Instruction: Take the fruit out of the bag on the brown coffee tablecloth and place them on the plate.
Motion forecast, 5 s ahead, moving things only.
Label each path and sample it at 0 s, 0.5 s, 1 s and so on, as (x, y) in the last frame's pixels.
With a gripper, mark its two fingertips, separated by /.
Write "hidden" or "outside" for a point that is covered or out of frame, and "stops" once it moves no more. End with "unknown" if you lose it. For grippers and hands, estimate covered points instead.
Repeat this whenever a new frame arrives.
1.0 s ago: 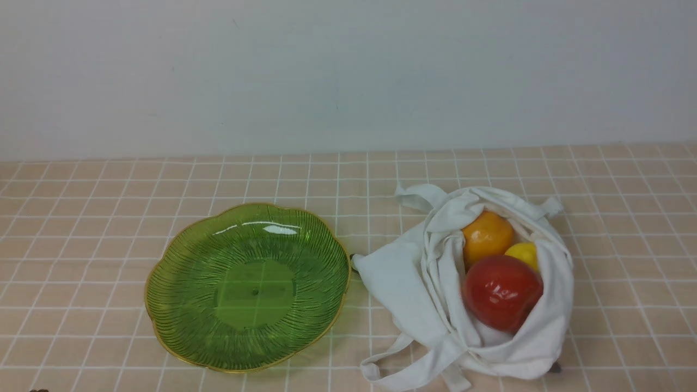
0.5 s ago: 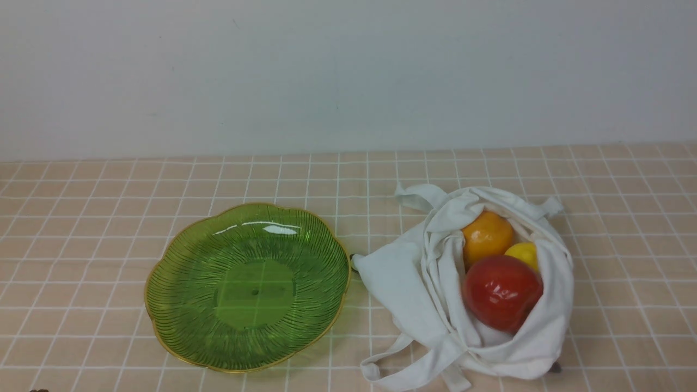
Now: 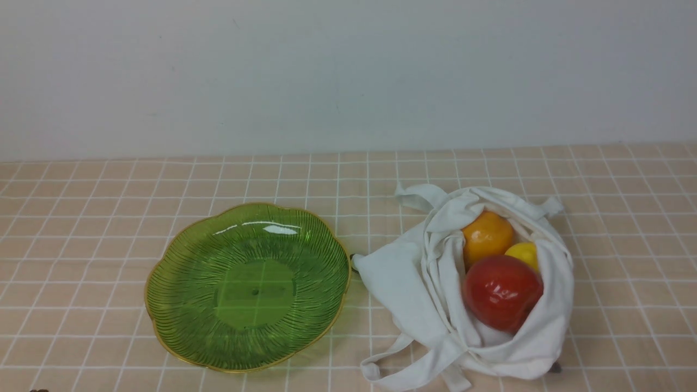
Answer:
red apple: (502, 294) (502, 294) (502, 294) (502, 294) (502, 294) (502, 294) (504, 303) (519, 291) (345, 173) (273, 283) (260, 298)
robot's right gripper: outside outside outside outside (569, 257)/(571, 256) (480, 289)/(523, 247) (471, 307)/(512, 266) (490, 290)/(529, 251) (313, 170)/(362, 142) (252, 282)/(290, 250) (240, 278)/(286, 241)

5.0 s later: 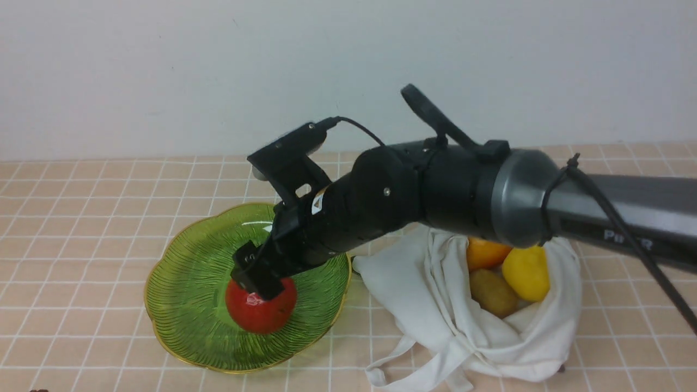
red apple: (260, 298) (258, 289) (279, 268) (294, 248) (281, 262) (270, 270) (268, 276) stops
robot's right gripper: (240, 278)/(286, 241) outside outside outside outside outside outside outside stops

